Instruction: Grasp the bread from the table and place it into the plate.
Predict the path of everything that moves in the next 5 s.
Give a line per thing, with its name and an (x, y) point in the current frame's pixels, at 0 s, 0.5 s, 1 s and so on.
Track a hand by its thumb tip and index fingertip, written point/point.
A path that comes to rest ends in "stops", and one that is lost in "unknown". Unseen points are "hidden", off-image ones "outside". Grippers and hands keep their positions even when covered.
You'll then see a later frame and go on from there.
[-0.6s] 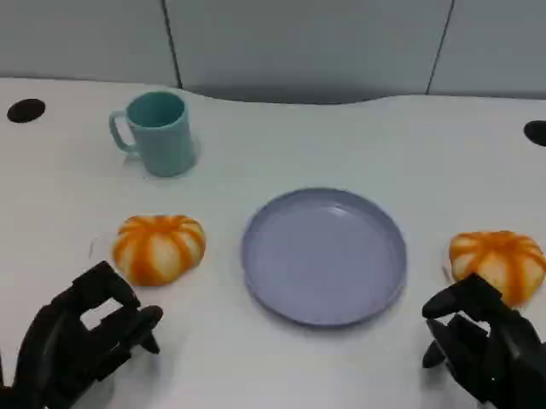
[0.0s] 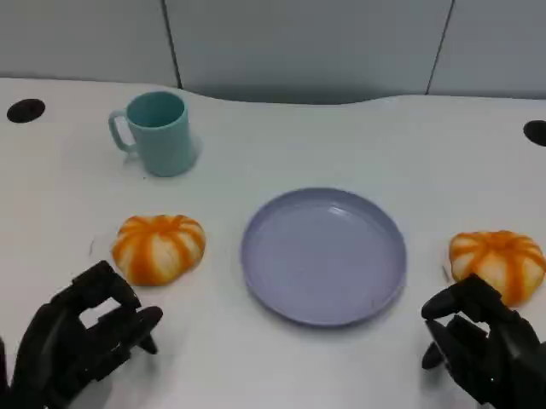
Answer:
orange striped bread: (159, 249) (159, 249) (159, 249) (161, 248) (169, 240) (172, 231) (169, 225) (179, 213) (263, 201) (312, 222) (325, 249)
left robot hand: (160, 312)/(139, 306) (153, 296)/(157, 259) (145, 279)/(174, 213) (145, 274)/(181, 202) (156, 263)/(187, 209) (166, 258)/(186, 208) (172, 259)/(175, 205) (190, 253)/(178, 193) (269, 245)/(266, 177) (299, 255)/(323, 200) (292, 265)/(347, 219)
right robot hand: (427, 321)/(423, 313) (424, 320)/(420, 312) (421, 320)/(416, 311) (418, 321)/(415, 312) (419, 322)/(416, 314) (420, 323)/(416, 315) (420, 324)/(416, 316) (420, 324)/(416, 316) (420, 322)/(415, 313) (417, 324)/(413, 315) (413, 327)/(409, 319)

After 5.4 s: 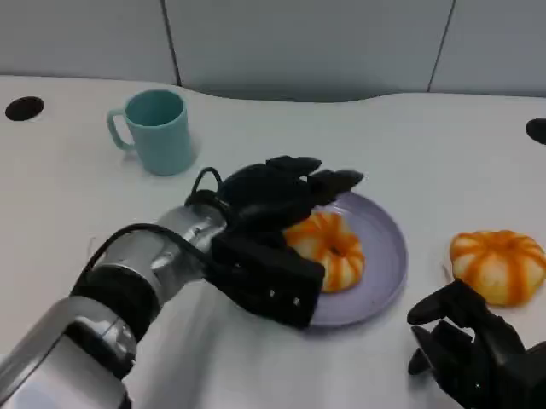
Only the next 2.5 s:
left robot hand: (293, 263)/(361, 176) (270, 256)/(289, 147) (201, 292)/(198, 226) (171, 315)/(154, 287) (171, 320)/(152, 308) (174, 320)/(155, 309)
right robot hand: (413, 328)/(409, 320) (415, 330)/(410, 320) (415, 330)/(410, 320) (421, 331)/(416, 321) (427, 332)/(422, 322) (430, 331)/(426, 321)

